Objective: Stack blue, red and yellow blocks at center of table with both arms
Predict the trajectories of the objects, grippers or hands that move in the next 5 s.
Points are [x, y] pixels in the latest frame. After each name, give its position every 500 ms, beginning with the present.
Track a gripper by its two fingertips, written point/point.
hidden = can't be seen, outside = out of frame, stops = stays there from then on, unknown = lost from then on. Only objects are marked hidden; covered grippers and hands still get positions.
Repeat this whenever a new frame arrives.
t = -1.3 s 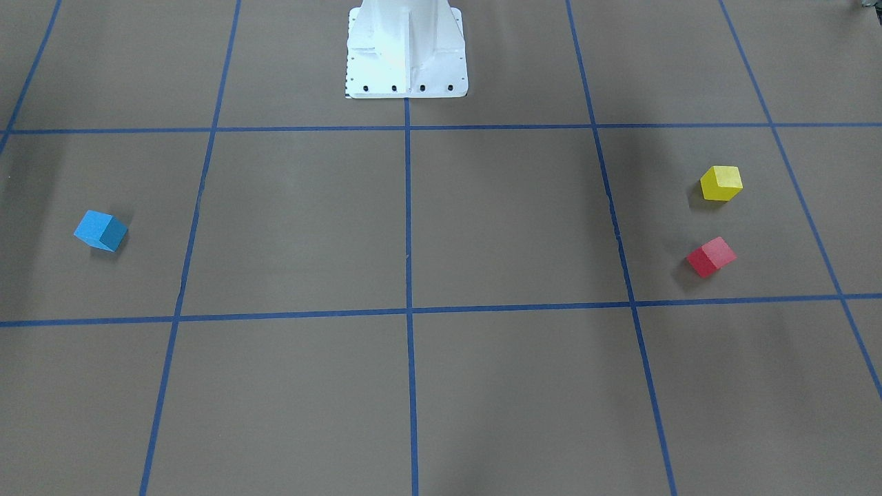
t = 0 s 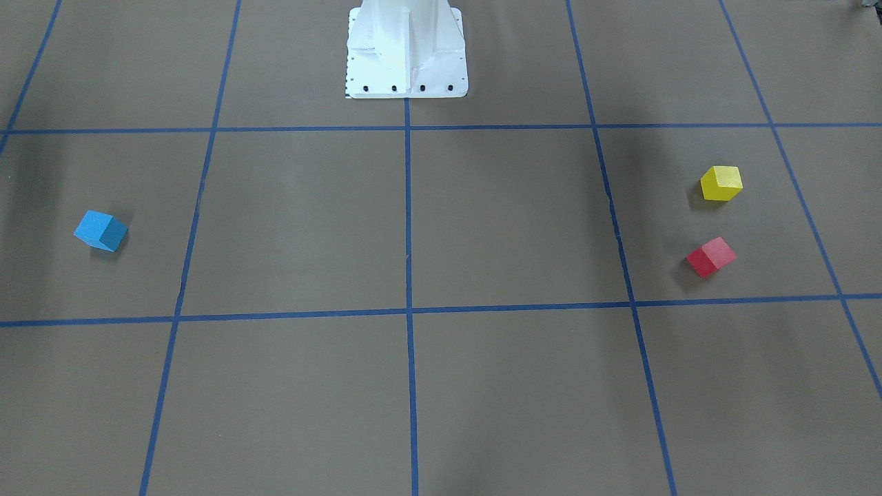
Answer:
blue block: [101, 230] [101, 230] [101, 230] [101, 230] [101, 230] [101, 230] [101, 230] [101, 231] [103, 232] [128, 238] [183, 251]
robot's right gripper: outside [64, 244]/[4, 243] [133, 238]/[80, 234] [116, 225]/[64, 224] [113, 229]/[62, 226] [116, 232]/[64, 229] [118, 231]/[68, 228] [121, 230]/[74, 227] [119, 232]/[91, 230] [124, 233]/[95, 232] [169, 242]/[135, 242]

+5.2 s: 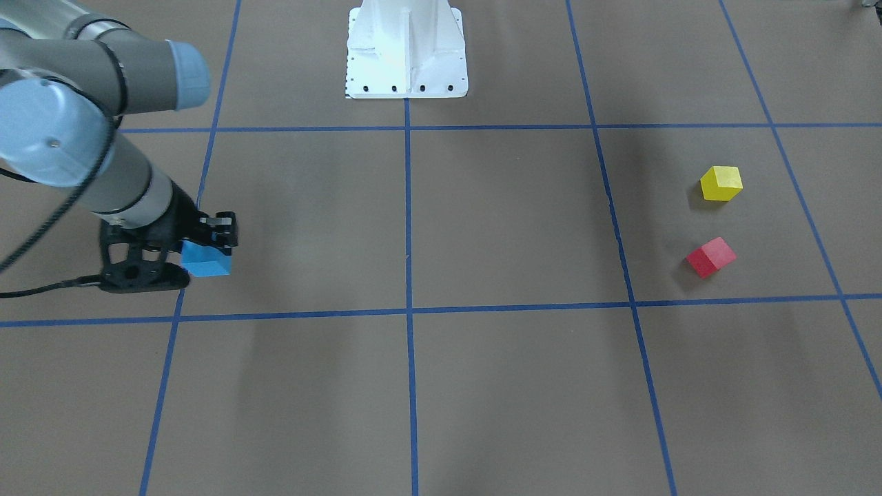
blue block: [207, 256] [287, 254] [366, 251] [419, 249] [414, 249] stops
robot's left gripper: outside outside outside outside outside outside outside outside/[850, 196] [784, 192]/[737, 201] [750, 214]/[706, 228] [740, 239]/[697, 253]
robot's right gripper: [225, 249]/[191, 251] [361, 246]/[331, 251] [419, 246]/[391, 249] [433, 252]/[406, 252] [431, 252]/[404, 250] [427, 250]/[395, 248] [432, 249]/[382, 249] [349, 250]/[292, 251] [218, 265]/[151, 273] [163, 272]/[93, 283] [160, 273]/[91, 284]

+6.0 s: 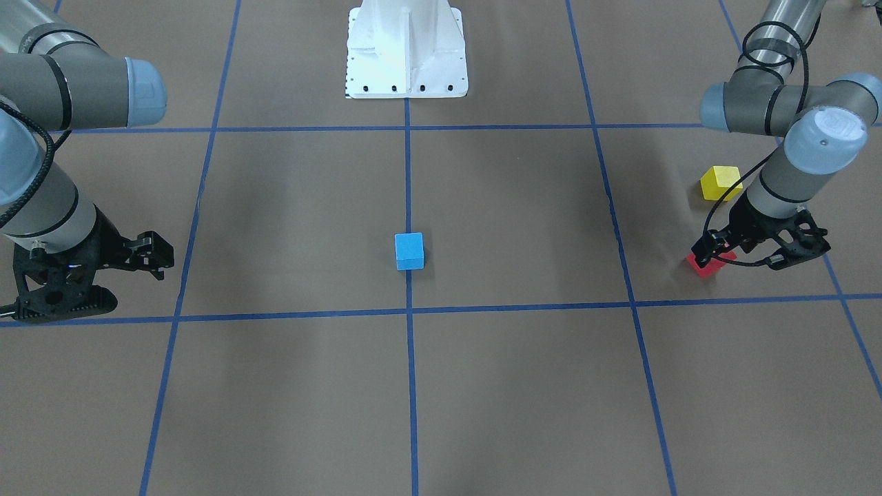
red block: [711, 256] [711, 256] [711, 256] [678, 239] [640, 219] [597, 204] [530, 214] [463, 224] [412, 232] stops
robot's left gripper: [742, 250]/[700, 263] [737, 249]/[696, 261] [733, 247]/[692, 259] [722, 250]/[697, 257] [710, 222]/[683, 230] [601, 196]/[569, 202] [474, 218]/[442, 223] [434, 235]/[404, 238] [428, 236]/[399, 237] stops
robot's right gripper: [159, 274]/[90, 284] [158, 273]/[89, 283] [158, 273]/[89, 283] [158, 273]/[89, 283] [155, 273]/[85, 283] [151, 270]/[82, 281] [135, 273]/[67, 283] [109, 277]/[43, 289] stops

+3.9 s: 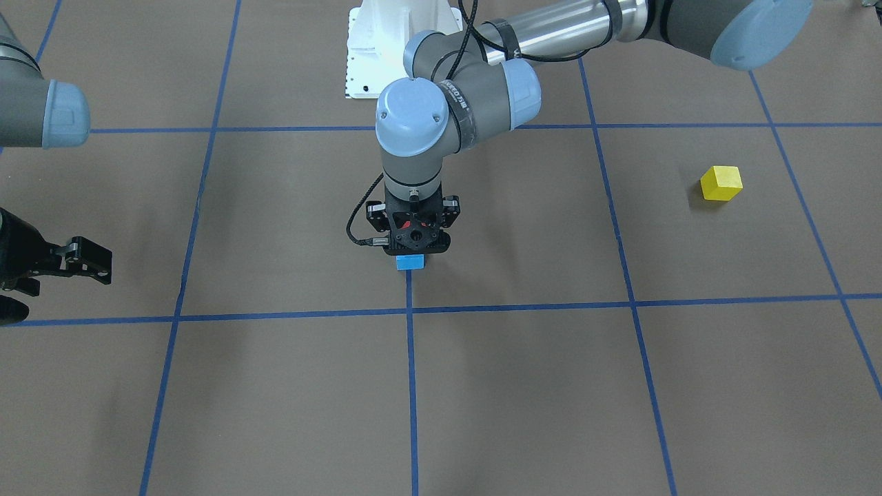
robot's left gripper: [428, 235]/[399, 236] [425, 237]/[397, 238] [423, 236]/[394, 237] [424, 236]/[390, 237] [432, 234]/[380, 235] [517, 213]/[461, 211] [697, 186]/[640, 179] [781, 178]/[731, 172] [786, 186]/[738, 182] [782, 187]/[735, 184] [772, 187]/[726, 186]

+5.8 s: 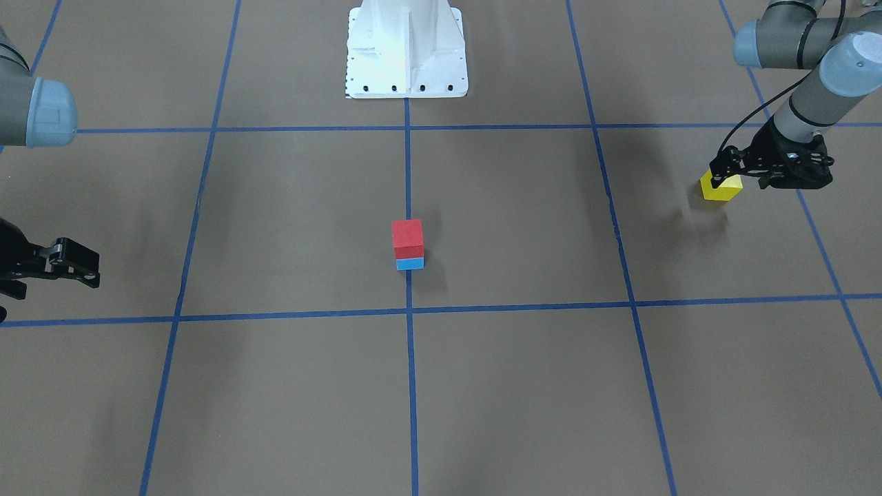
yellow block: [721, 183] [721, 183] [703, 181] [658, 174] [614, 167] [526, 183] [420, 208] [407, 219] [409, 227] stops
robot's left gripper: [758, 186]/[714, 185] [745, 184]/[702, 182] [736, 183]/[699, 182] [711, 172]/[685, 170] [647, 163]/[616, 163] [515, 175]/[481, 177] [426, 207]/[393, 210] [419, 216]/[387, 218] [427, 222]/[396, 223] [425, 227]/[394, 228] [425, 229]/[394, 230]

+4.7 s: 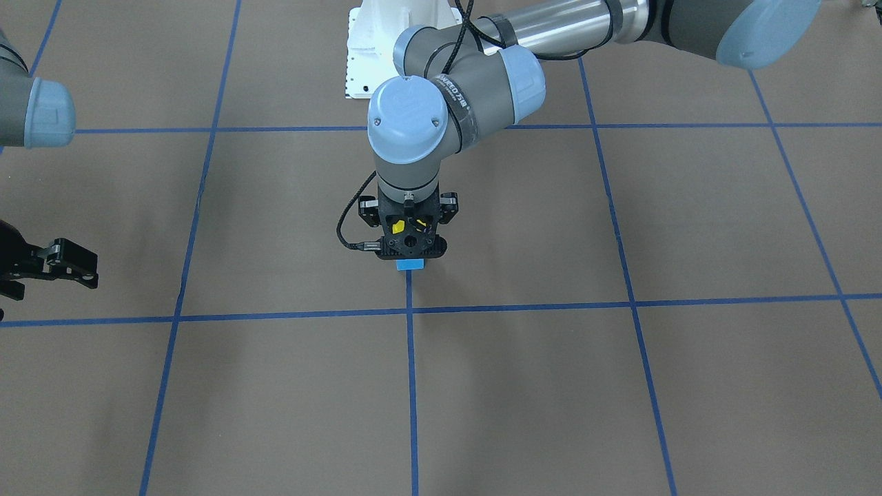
robot's left gripper: [425, 228]/[394, 229] [430, 228]/[391, 230] [435, 223]/[381, 228] [499, 200]/[442, 201] [723, 179]/[665, 177] outside/[877, 168] outside outside outside stops
robot's right gripper: [93, 282]/[25, 292] [93, 282]/[25, 293] [92, 282]/[24, 293] [79, 280]/[10, 291] [57, 284]/outside outside outside outside outside outside outside

